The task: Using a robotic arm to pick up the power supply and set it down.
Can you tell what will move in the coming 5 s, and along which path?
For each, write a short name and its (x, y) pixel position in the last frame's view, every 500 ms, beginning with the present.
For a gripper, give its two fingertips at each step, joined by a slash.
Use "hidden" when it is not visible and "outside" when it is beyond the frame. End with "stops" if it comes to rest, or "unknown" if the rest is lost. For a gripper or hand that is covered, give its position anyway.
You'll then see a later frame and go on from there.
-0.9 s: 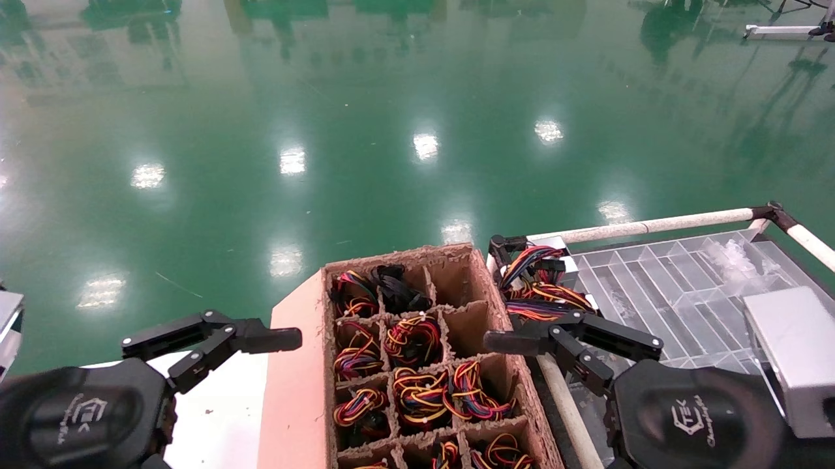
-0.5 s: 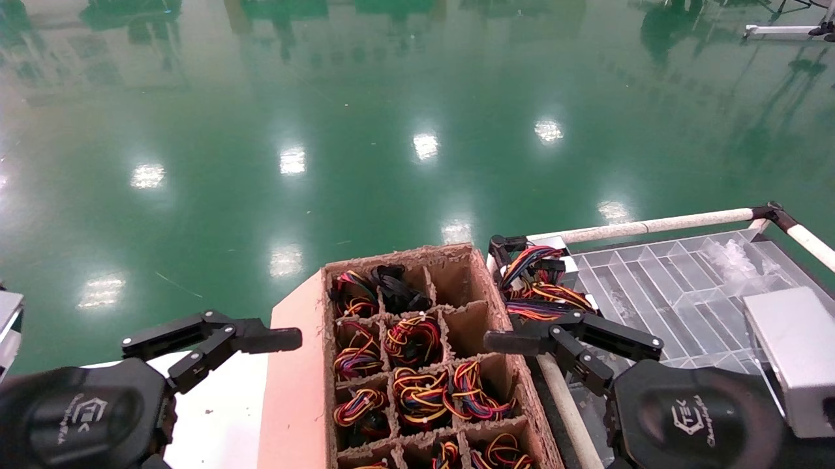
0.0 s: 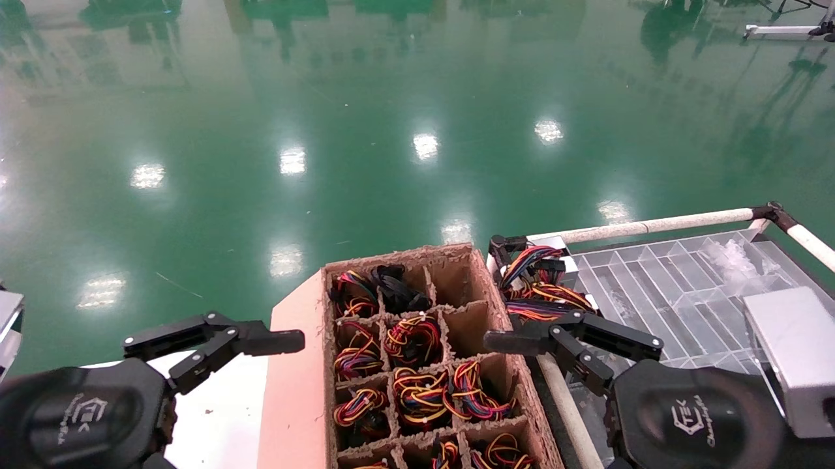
grey power supply with coloured cables: (479, 393) (479, 393) (479, 393) (479, 393) (479, 393) (478, 392) (478, 391) (478, 390) (516, 324) (555, 258) (567, 297)
robot's left gripper: outside/(301, 339) (305, 467)/(310, 350) (320, 430)/(321, 376) (323, 408)/(324, 394) (323, 413)/(323, 390) (316, 443)/(318, 366) outside/(305, 344) outside/(300, 338) stops
robot's right gripper: outside/(493, 363) outside/(493, 363) outside/(493, 363) (510, 459)/(519, 358) (505, 430)/(522, 359) (476, 424)/(490, 365) (478, 418)/(487, 384) (485, 396)/(488, 386) (509, 305)/(511, 301) (602, 197)/(604, 193) (689, 230)/(692, 226)

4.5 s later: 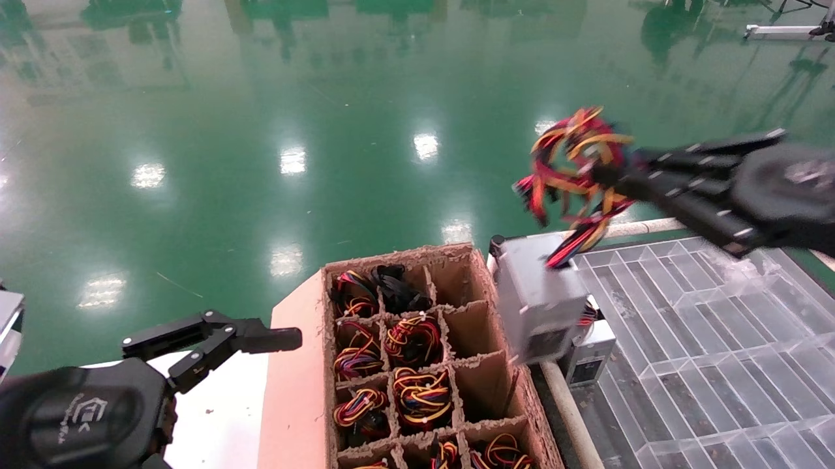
grey power supply with coloured cables: (555, 258) (567, 297) (579, 335) (591, 367) (605, 373) (619, 379) (630, 383) (627, 385) (621, 391) (611, 401) (605, 406)
robot's right gripper: (602, 197)/(604, 193) (689, 230)/(692, 226) (646, 305)/(648, 301) (609, 328)/(611, 325) (625, 341)/(627, 338) (651, 339)/(654, 336) (674, 347)/(676, 344) (673, 341)/(681, 333) (665, 326)/(685, 301) (619, 348)/(644, 302) (572, 378)/(592, 312)

